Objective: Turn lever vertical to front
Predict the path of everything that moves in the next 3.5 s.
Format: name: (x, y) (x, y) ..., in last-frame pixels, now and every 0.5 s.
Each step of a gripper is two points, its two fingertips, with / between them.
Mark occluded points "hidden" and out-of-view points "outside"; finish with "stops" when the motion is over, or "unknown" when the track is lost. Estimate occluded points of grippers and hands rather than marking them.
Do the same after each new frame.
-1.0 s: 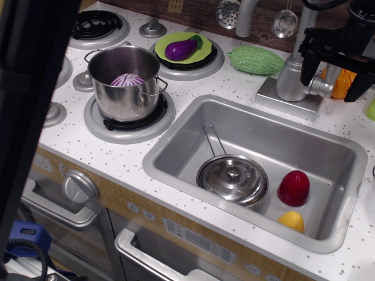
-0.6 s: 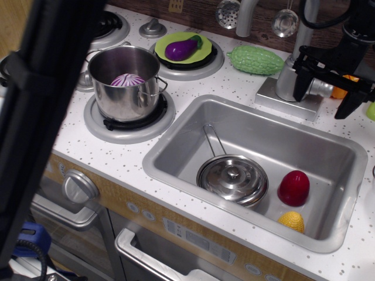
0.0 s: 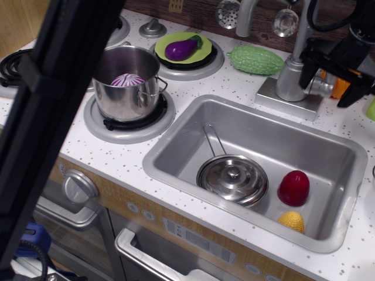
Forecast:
gray faucet lever: (331, 73) (331, 73) (331, 73) (331, 73) (331, 73) (329, 78) (326, 84) (323, 91)
black robot gripper: (303, 87)/(341, 106) (312, 68)/(350, 86) (319, 54)/(357, 72) (321, 54)/(354, 70) (329, 57)/(346, 65) (324, 68)/(342, 75) (320, 80)/(339, 85) (313, 100)/(332, 105)

